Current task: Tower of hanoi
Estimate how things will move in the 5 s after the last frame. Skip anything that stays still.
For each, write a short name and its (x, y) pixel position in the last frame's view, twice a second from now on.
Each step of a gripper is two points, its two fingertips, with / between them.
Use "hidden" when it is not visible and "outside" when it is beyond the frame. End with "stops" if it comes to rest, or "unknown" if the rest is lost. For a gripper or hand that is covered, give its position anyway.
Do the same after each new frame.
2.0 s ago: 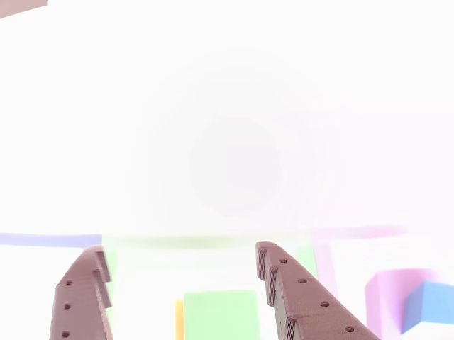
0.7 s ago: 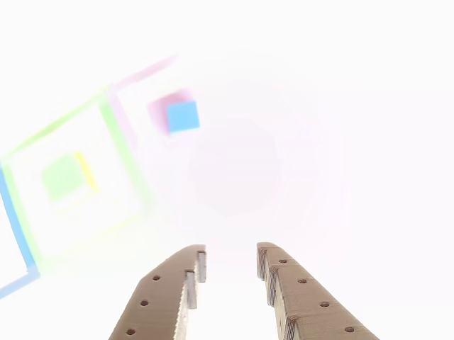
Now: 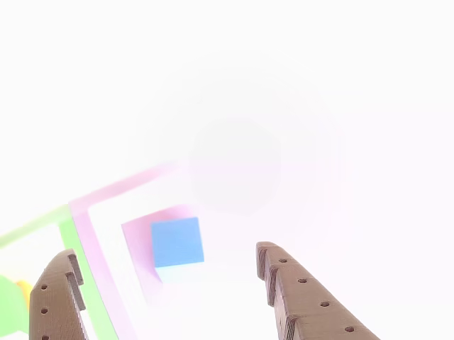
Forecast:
small blue cube: (178, 249) (189, 267) (184, 256) (205, 263) (222, 268) stops
robot gripper: (70, 254)/(262, 246) (70, 253)/(262, 246) (90, 250)/(262, 246) (140, 248)/(263, 246) (180, 246)/(264, 246) stops

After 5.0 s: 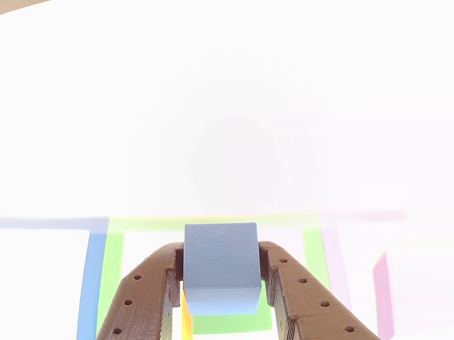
small blue cube: (222, 268) (222, 268) (224, 275) (228, 288) (193, 224) (159, 161) (89, 142) (21, 242) hidden hidden hidden
robot gripper: (180, 246)/(264, 246) (180, 246)/(264, 246) (153, 247)/(263, 246) (106, 249)/(262, 246) (163, 249)/(262, 246) (220, 250)/(262, 247) (219, 250)/(262, 246) (121, 249)/(262, 246) (38, 261)/(262, 246) (12, 267)/(262, 246) (5, 269)/(262, 246)

